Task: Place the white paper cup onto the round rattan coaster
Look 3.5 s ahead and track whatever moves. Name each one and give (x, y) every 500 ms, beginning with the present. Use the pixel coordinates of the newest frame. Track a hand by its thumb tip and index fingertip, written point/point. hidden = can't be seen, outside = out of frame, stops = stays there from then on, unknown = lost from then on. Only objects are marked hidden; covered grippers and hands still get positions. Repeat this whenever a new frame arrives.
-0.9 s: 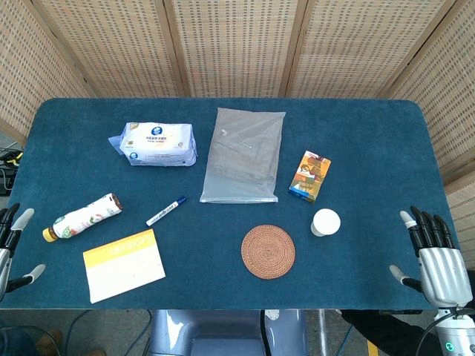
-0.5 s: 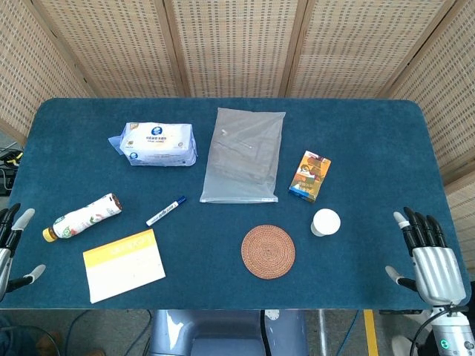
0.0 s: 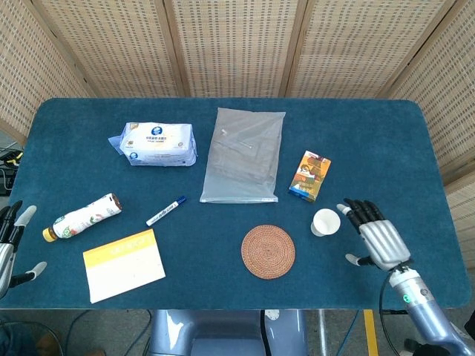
white paper cup: (325, 222) (325, 223) (325, 223) (295, 240) (271, 245) (265, 248) (261, 250) (261, 250)
right robot hand: (347, 257)/(338, 206) (323, 245)/(310, 205) (322, 237)/(315, 211) (296, 251)/(282, 228) (275, 257)/(256, 236) (271, 262)/(243, 231) (282, 258)/(251, 218) (301, 249)/(275, 203)

